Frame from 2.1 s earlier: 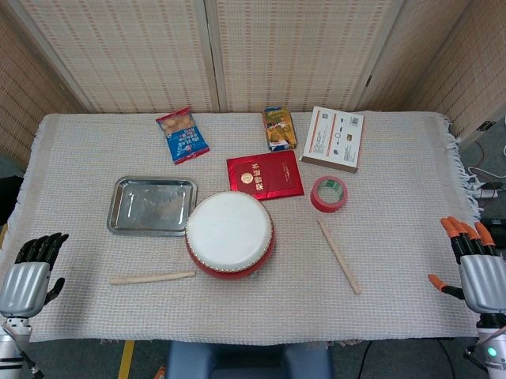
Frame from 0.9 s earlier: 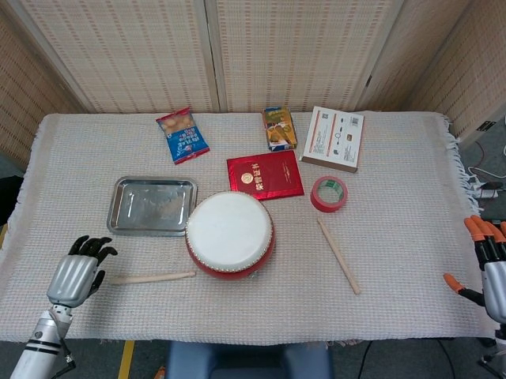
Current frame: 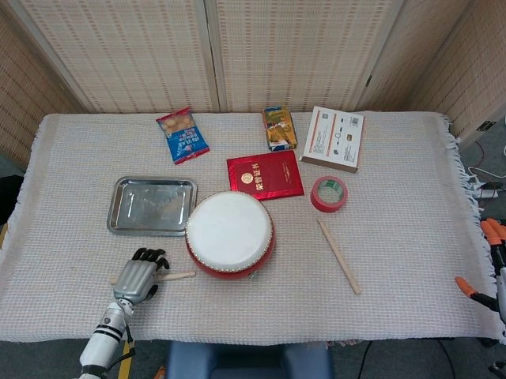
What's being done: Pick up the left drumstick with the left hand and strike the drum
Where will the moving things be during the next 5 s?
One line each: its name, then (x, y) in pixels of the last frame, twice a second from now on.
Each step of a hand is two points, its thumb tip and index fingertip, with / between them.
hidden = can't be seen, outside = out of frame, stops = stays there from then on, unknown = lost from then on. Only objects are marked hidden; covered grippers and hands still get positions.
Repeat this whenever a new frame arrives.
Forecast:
wooden drumstick: (153, 278) (153, 283) (154, 282) (156, 280) (158, 271) (150, 263) (139, 256) (132, 251) (133, 254) (140, 256) (149, 255)
left robot hand: (156, 287)/(168, 267) (164, 295)/(175, 279) (169, 288)/(179, 280) (169, 288)/(178, 281) (166, 285)/(174, 273) (155, 273)/(164, 250) (140, 261)/(152, 245) (134, 253)/(143, 236) (136, 246)/(141, 227) (150, 251)/(157, 230) (162, 254)/(166, 235)
right robot hand: (458, 279)/(483, 223) (455, 279)/(480, 223) (455, 279)/(479, 223) (455, 279)/(480, 223) (454, 280)/(477, 224) (449, 281)/(471, 224) (447, 282)/(469, 226) (448, 285)/(470, 229) (448, 285)/(472, 229) stops

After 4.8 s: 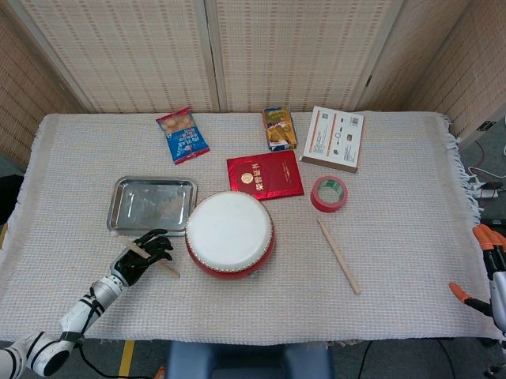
wooden drumstick: (145, 254) (156, 255) (157, 263) (160, 267) (162, 272) (163, 275) (164, 279) (161, 289) (163, 298) (170, 303) (170, 298)
left robot hand: (159, 253)/(166, 231) (166, 256)/(165, 239) (170, 268)/(168, 248) (173, 271)/(170, 253) (175, 275)/(172, 262) (183, 284)/(176, 273) (186, 292)/(177, 281) (185, 302)/(175, 292) (188, 313)/(176, 303) (187, 314)/(178, 307) (187, 306)/(179, 302)

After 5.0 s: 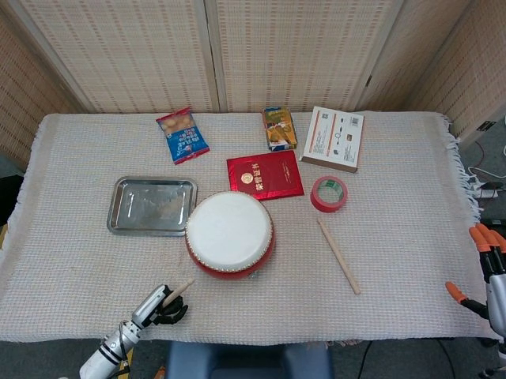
wooden drumstick: (170, 298) (145, 251) (162, 233) (171, 223) (172, 218) (173, 213) (176, 208) (179, 209) (180, 212) (179, 214) (176, 211)
left robot hand: (187, 306)/(179, 302) (157, 255)/(148, 251) (158, 239)/(153, 234) (161, 229)/(158, 224) (163, 224)/(161, 218) (165, 218)/(162, 213) stops
right robot hand: (448, 283)/(472, 229) (448, 279)/(471, 223) (451, 276)/(476, 221) (453, 277)/(479, 221) stops

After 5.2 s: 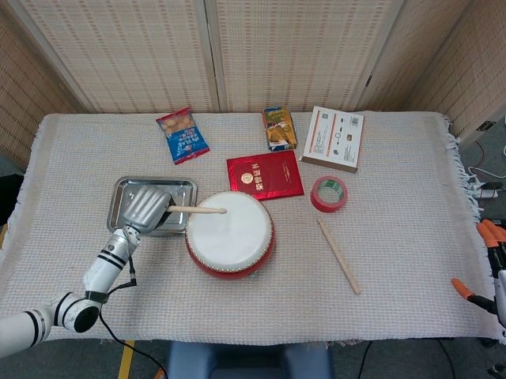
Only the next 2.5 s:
wooden drumstick: (176, 208) (173, 207) (157, 189) (148, 184) (156, 191) (162, 198)
left robot hand: (168, 215)/(164, 208) (163, 212)/(162, 206) (148, 196)/(149, 187) (138, 191)/(142, 178) (145, 198)/(157, 174) (145, 202)/(157, 164)
right robot hand: (454, 280)/(479, 225) (445, 287)/(463, 229) (445, 286)/(463, 229) (446, 285)/(465, 228) stops

